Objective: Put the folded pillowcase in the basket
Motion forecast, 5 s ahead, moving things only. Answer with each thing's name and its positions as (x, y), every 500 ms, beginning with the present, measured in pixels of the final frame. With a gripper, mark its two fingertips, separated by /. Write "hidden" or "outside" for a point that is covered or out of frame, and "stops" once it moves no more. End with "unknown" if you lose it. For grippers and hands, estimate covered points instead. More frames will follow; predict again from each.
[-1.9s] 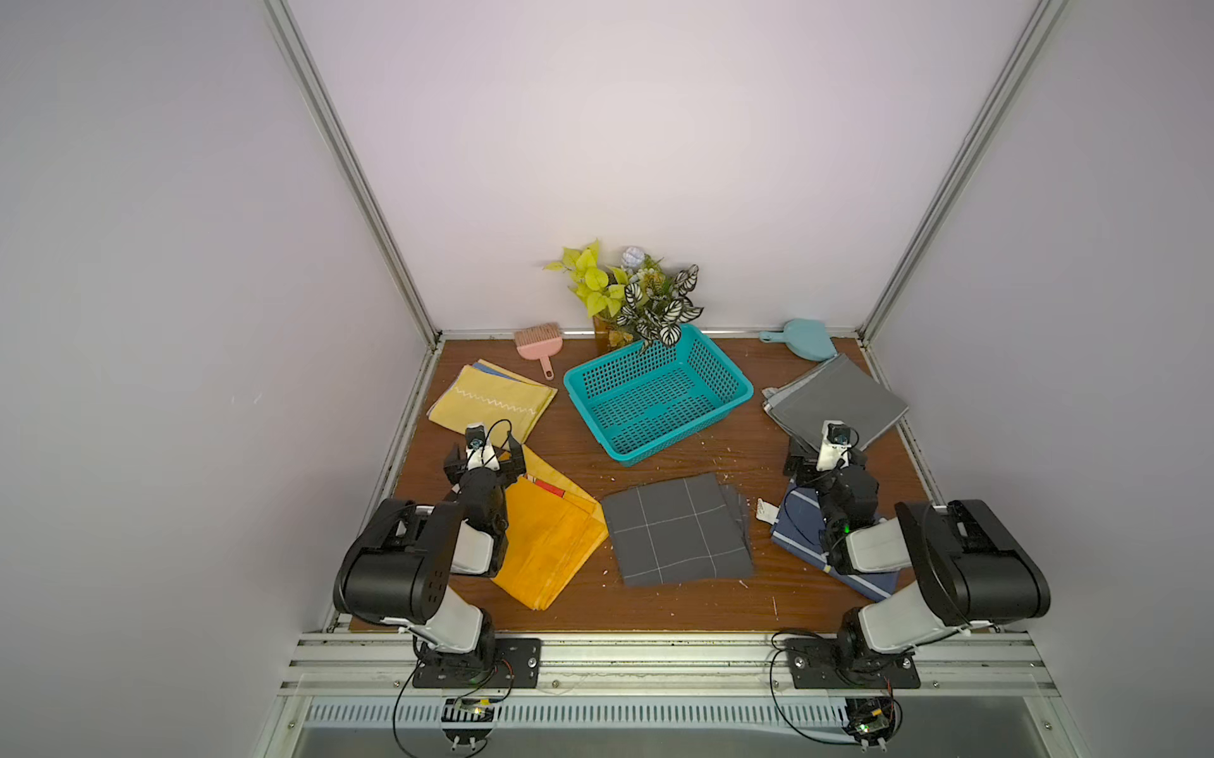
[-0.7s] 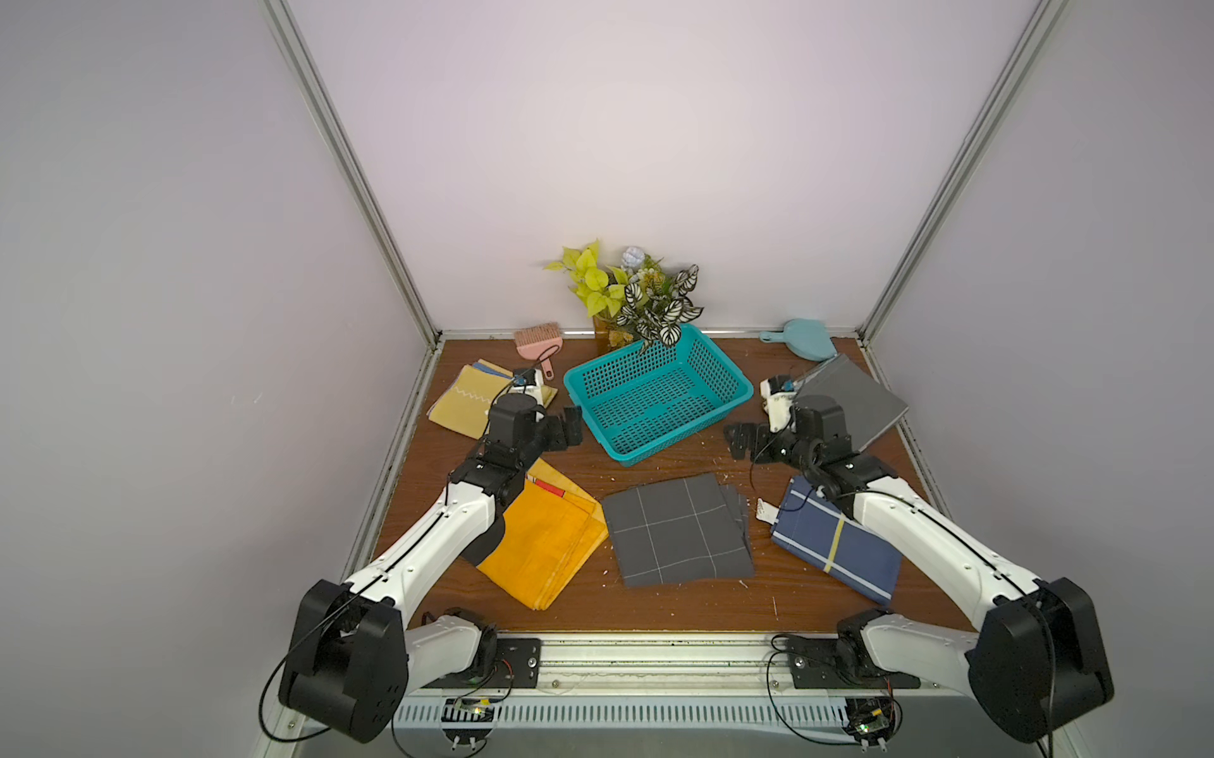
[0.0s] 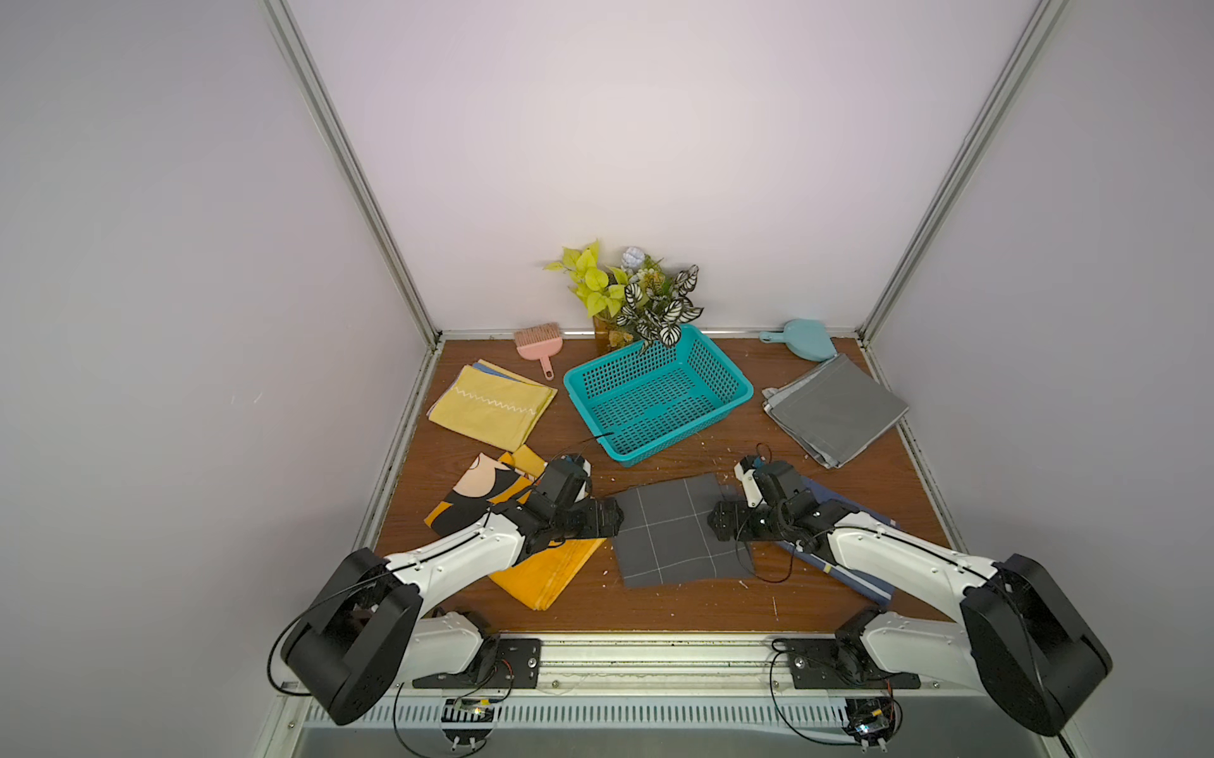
dark grey checked pillowcase: (677, 531) (679, 529) (685, 525) (707, 489) (714, 467) (717, 448) (717, 443) (714, 450) (722, 447) (712, 441) (668, 412)
orange patterned pillowcase: (522, 527) (550, 515) (554, 515) (560, 515) stops
robot's left gripper: (582, 521)/(623, 517) (615, 508)/(650, 507) (610, 511)/(652, 512) (608, 498)/(652, 498) (643, 514)/(677, 509) (668, 501)/(691, 495) (667, 512)/(687, 505) (690, 511)/(697, 496) (707, 501)/(710, 492) (708, 490)/(708, 490) (689, 438)/(690, 438)
robot's right gripper: (707, 522)/(745, 522) (721, 527)/(727, 527) (725, 511)/(726, 511) (721, 464)/(722, 464) (720, 445)/(721, 445) (720, 433)/(721, 433) (721, 427)/(721, 427) (718, 431)/(719, 431) (720, 431)/(721, 431) (721, 433)/(722, 433) (687, 382)/(688, 382)

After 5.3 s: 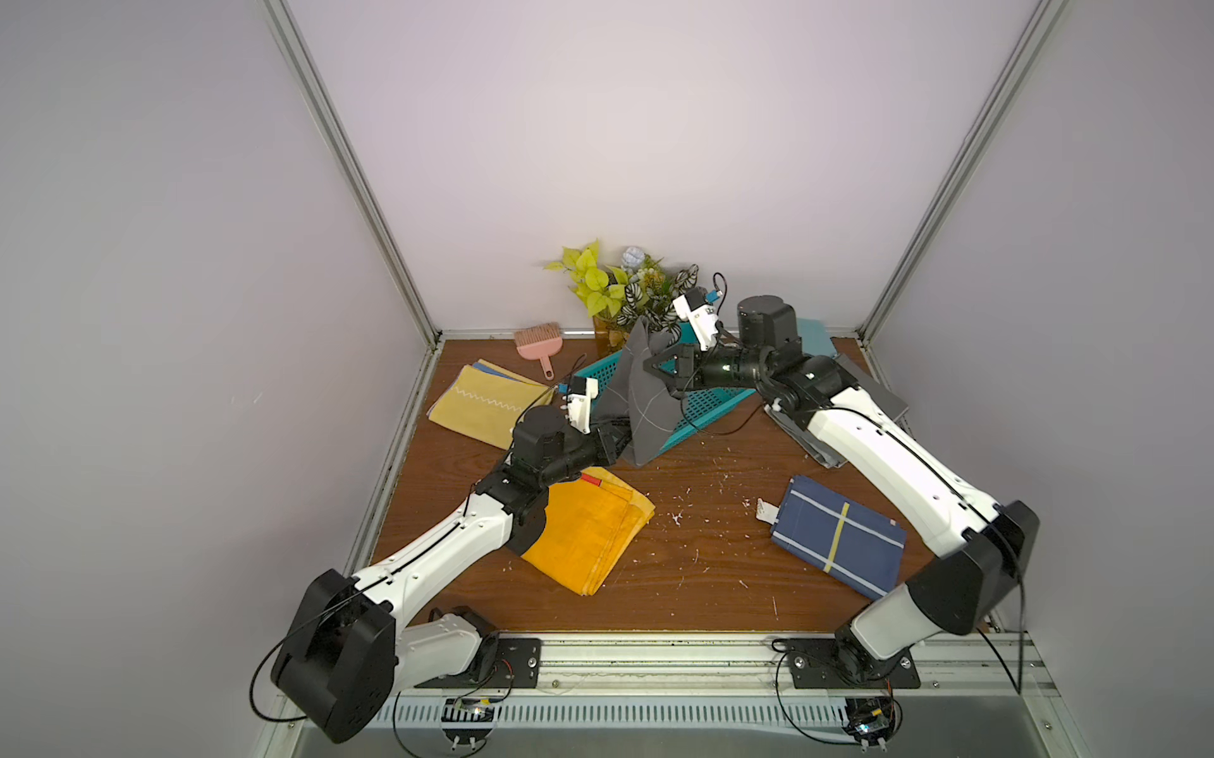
dark grey checked pillowcase: (641, 394) (647, 375) (677, 389) stops
navy striped pillowcase: (838, 538) (838, 538) (838, 538) (838, 538) (838, 538) (838, 538) (838, 538) (838, 538) (833, 535) (811, 528) (776, 527)
robot's left gripper: (637, 427)/(638, 427) (630, 412)/(630, 412) (616, 419)/(642, 415) (599, 425)/(635, 419) (595, 437)/(631, 429) (595, 440)/(631, 433) (583, 444)/(619, 435) (552, 451)/(592, 439) (596, 454)/(637, 452) (623, 476)/(665, 477) (638, 490)/(679, 492)
robot's right gripper: (647, 363)/(648, 363) (662, 336)/(662, 336) (696, 360)/(697, 361) (705, 343)/(740, 345) (742, 347)/(750, 347) (739, 357)/(755, 358) (752, 375)/(752, 375) (746, 408)/(760, 410) (764, 483)/(807, 494) (752, 516)/(760, 518) (724, 475)/(765, 484)

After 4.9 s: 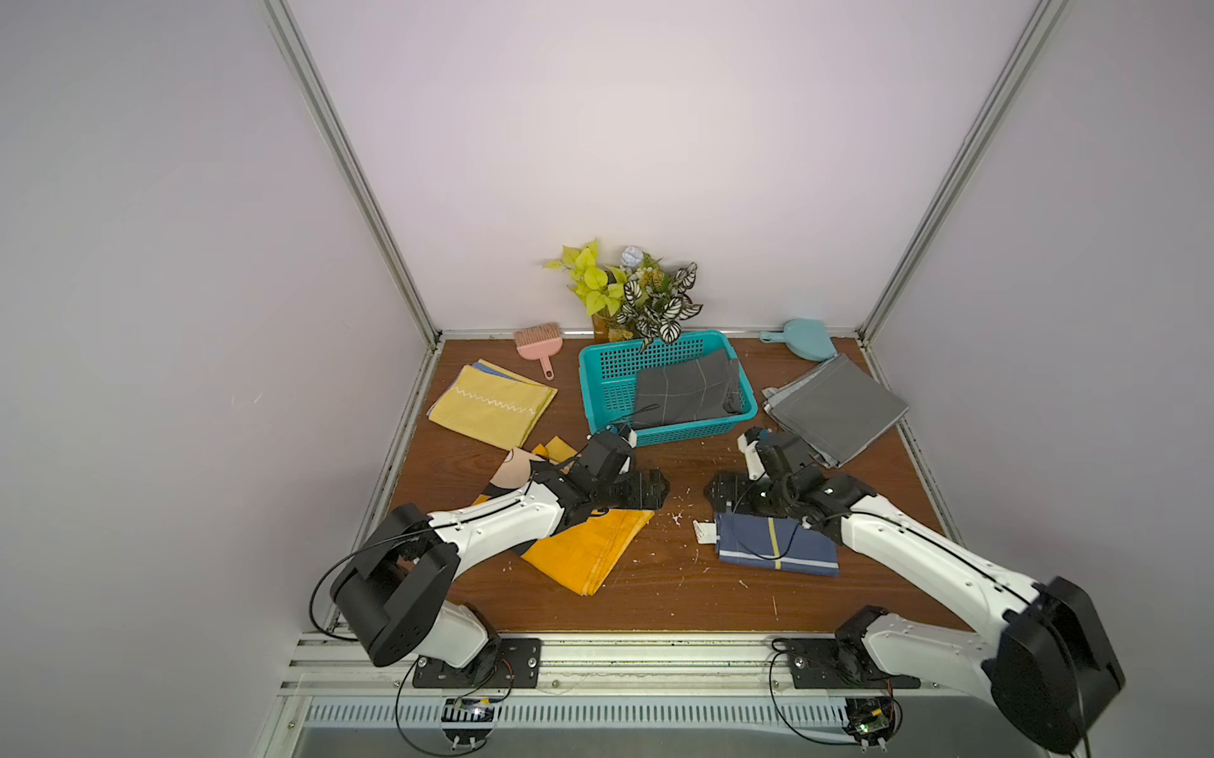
navy striped pillowcase: (776, 527) (776, 527) (776, 527) (774, 525) (768, 512) (752, 465) (721, 397) (687, 387) (664, 398) stops
robot's left gripper: (628, 487)/(670, 488) (693, 509)/(732, 513) (717, 513)/(755, 518) (726, 516)/(734, 518) (713, 518)/(714, 518) (729, 468)/(730, 468) (679, 398)/(680, 399) (638, 387)/(639, 387) (597, 388)/(636, 386) (591, 376)/(633, 374) (597, 423)/(640, 421)
robot's right gripper: (706, 491)/(746, 496) (776, 500)/(818, 521) (792, 511)/(834, 536) (791, 506)/(826, 531) (790, 520)/(790, 520) (779, 442)/(779, 442) (743, 376)/(743, 376) (710, 363)/(710, 363) (692, 375)/(720, 382) (786, 346)/(826, 363) (793, 422)/(833, 433)

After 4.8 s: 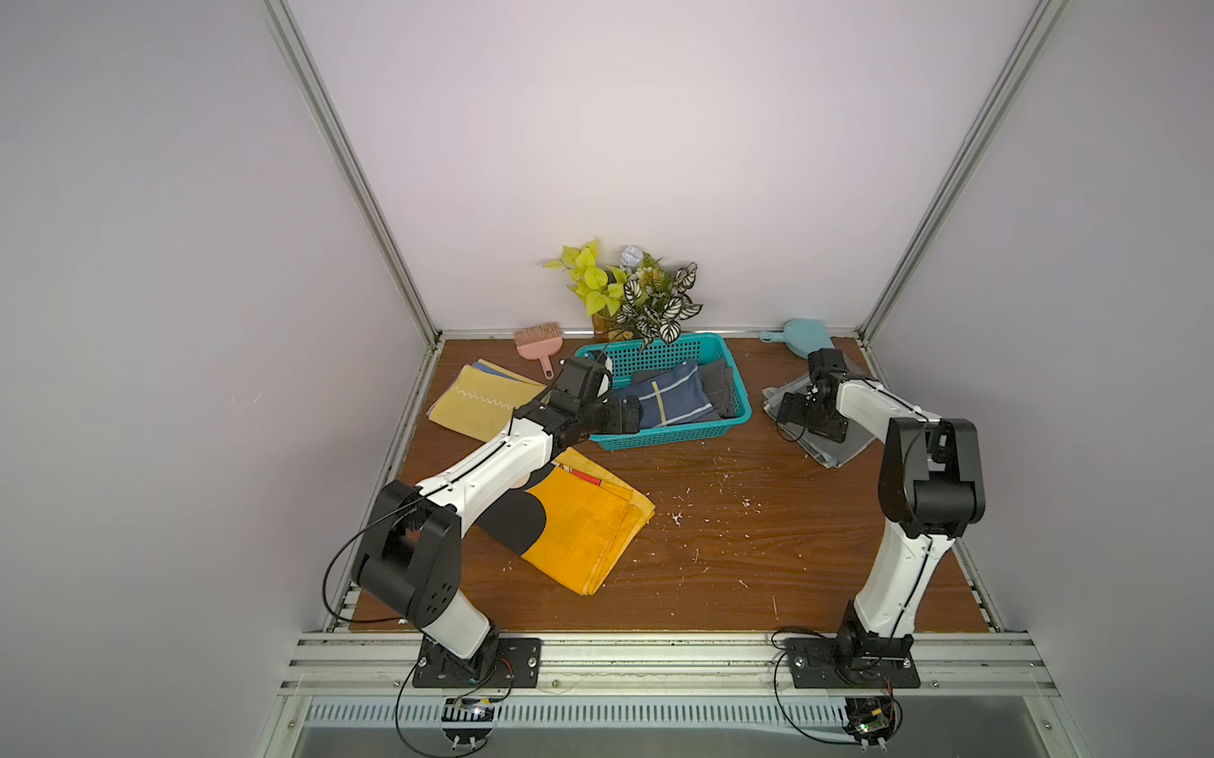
plain light grey pillowcase: (835, 409) (833, 413) (776, 478) (739, 521) (730, 523) (732, 521) (732, 521) (733, 516) (736, 497) (728, 432) (679, 395)
robot's left gripper: (599, 412)/(641, 411) (594, 425)/(636, 422) (589, 436)/(631, 431) (590, 445)/(632, 440) (617, 466)/(660, 466) (649, 525)/(691, 523) (668, 535)/(708, 532) (688, 530)/(705, 530) (700, 509)/(702, 509) (711, 440)/(713, 440) (639, 388)/(641, 388)
robot's right gripper: (785, 418)/(824, 431) (808, 446)/(808, 446) (754, 512)/(755, 512) (699, 558)/(709, 560) (703, 464)/(738, 473) (760, 474)/(801, 488) (750, 487)/(784, 497) (751, 512)/(755, 513) (752, 494)/(754, 495) (740, 413)/(742, 413) (698, 374)/(699, 374)

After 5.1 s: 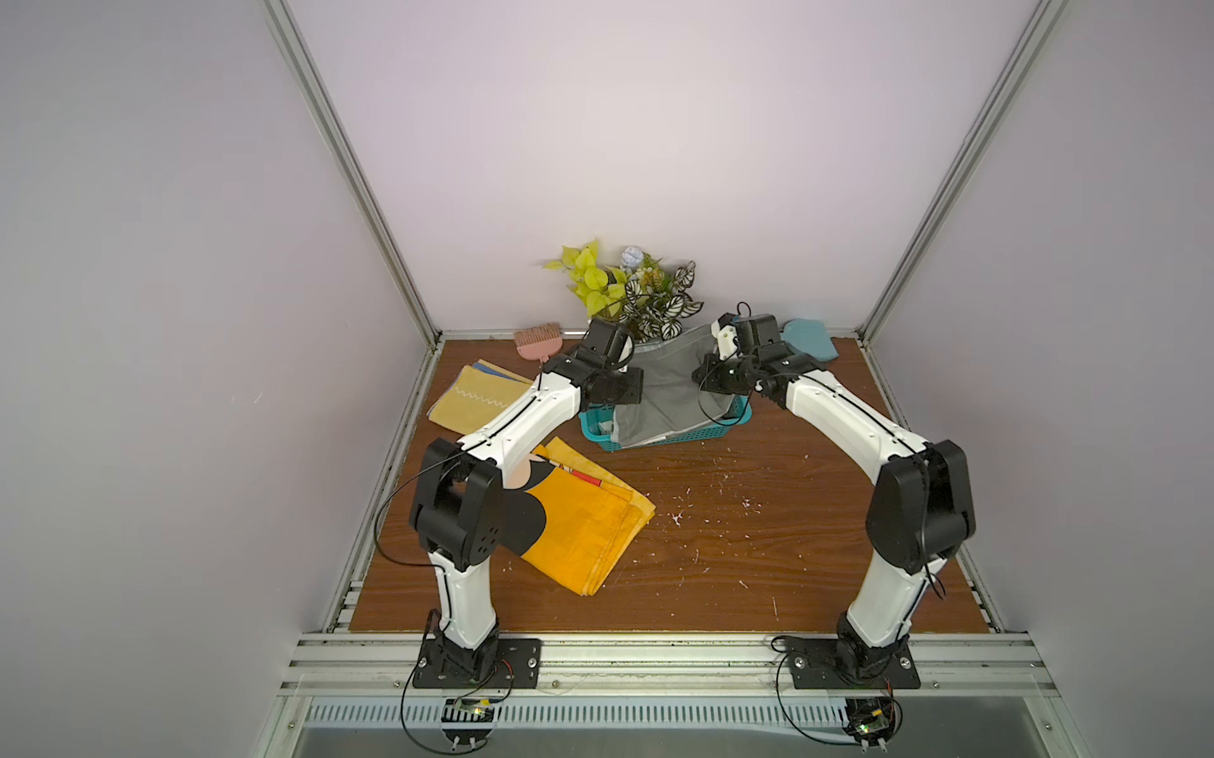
orange patterned pillowcase: (567, 515) (567, 515) (567, 515) (567, 515) (566, 516) (562, 519) (607, 531) (635, 532) (637, 532) (647, 536) (680, 470)
robot's left gripper: (634, 388)/(635, 388) (619, 386)/(627, 387) (590, 387)/(625, 387) (550, 466)/(590, 464) (539, 487)/(580, 482) (538, 487)/(580, 482) (539, 483)/(582, 479) (551, 510)/(592, 508) (578, 515)/(617, 515) (613, 519)/(614, 519) (673, 458)/(674, 459)
robot's right gripper: (694, 374)/(696, 374) (681, 377)/(690, 379) (689, 370)/(725, 375) (663, 529)/(698, 523) (623, 544)/(660, 538) (611, 541)/(621, 539) (675, 543)/(677, 543) (700, 524)/(737, 528) (674, 540)/(708, 540) (693, 542)/(694, 542) (680, 446)/(682, 446)

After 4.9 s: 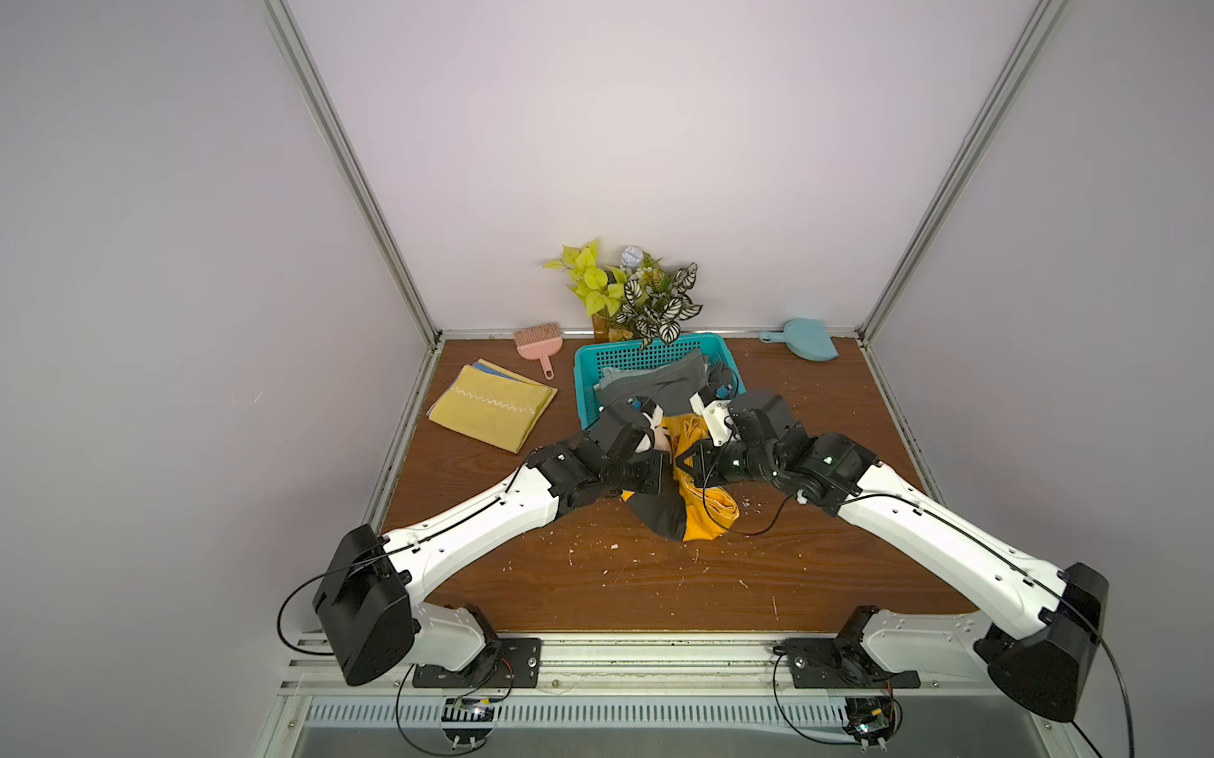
orange patterned pillowcase: (681, 479) (677, 407) (670, 388) (666, 396) (666, 396) (666, 396) (666, 396) (669, 414) stops
robot's left gripper: (671, 470)/(672, 471) (647, 409)/(648, 409) (629, 379)/(630, 379) (597, 394)/(626, 393) (578, 406)/(609, 404) (566, 422)/(594, 419) (561, 431)/(592, 428) (553, 443)/(585, 439) (505, 445)/(546, 432) (492, 463)/(527, 443) (499, 452)/(519, 441)
robot's right gripper: (678, 460)/(679, 460) (697, 385)/(698, 385) (699, 358)/(709, 358) (698, 373)/(722, 374) (739, 393)/(761, 396) (743, 396)/(762, 399) (740, 410)/(755, 413) (750, 430)/(755, 431) (744, 420)/(782, 428) (753, 396)/(793, 402) (752, 402)/(792, 409)

